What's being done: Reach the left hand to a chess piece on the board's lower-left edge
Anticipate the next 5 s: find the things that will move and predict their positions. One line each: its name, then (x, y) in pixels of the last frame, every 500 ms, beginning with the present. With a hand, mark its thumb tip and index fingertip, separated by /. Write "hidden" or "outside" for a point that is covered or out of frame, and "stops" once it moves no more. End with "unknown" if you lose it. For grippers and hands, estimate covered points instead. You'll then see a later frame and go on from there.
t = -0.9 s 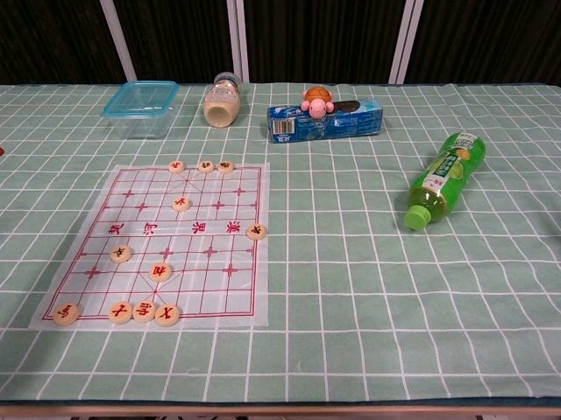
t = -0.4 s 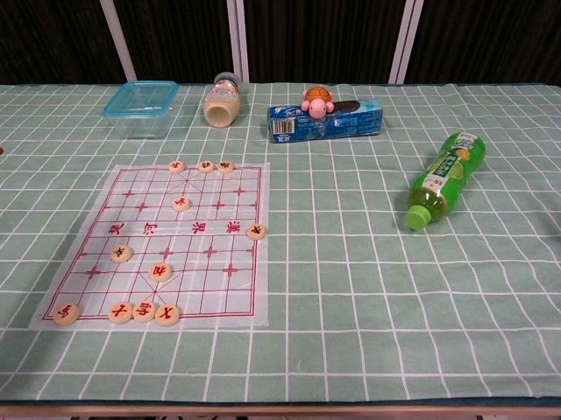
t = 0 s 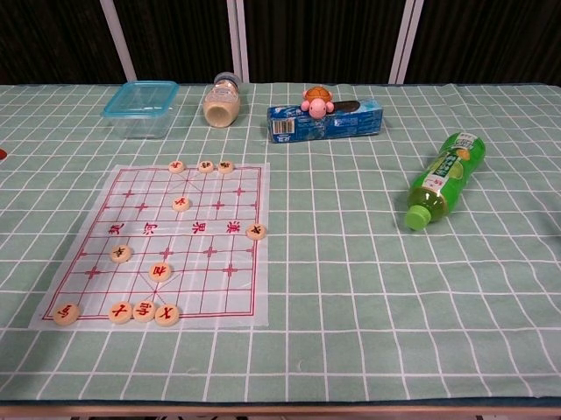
round wooden chess piece with red character: (66, 314) (66, 314) (66, 314) (66, 314) (66, 314) (66, 314) (66, 313) (75, 297) (72, 279) (70, 269) (71, 267)
left robot hand: outside outside (25, 306)/(58, 252) (38, 316)/(61, 279) (51, 322)/(70, 292) (58, 325)/(74, 298) (61, 323)/(75, 301) (69, 307)/(82, 285) (66, 288)/(77, 267) (65, 277)/(77, 257) (66, 275)/(77, 256)

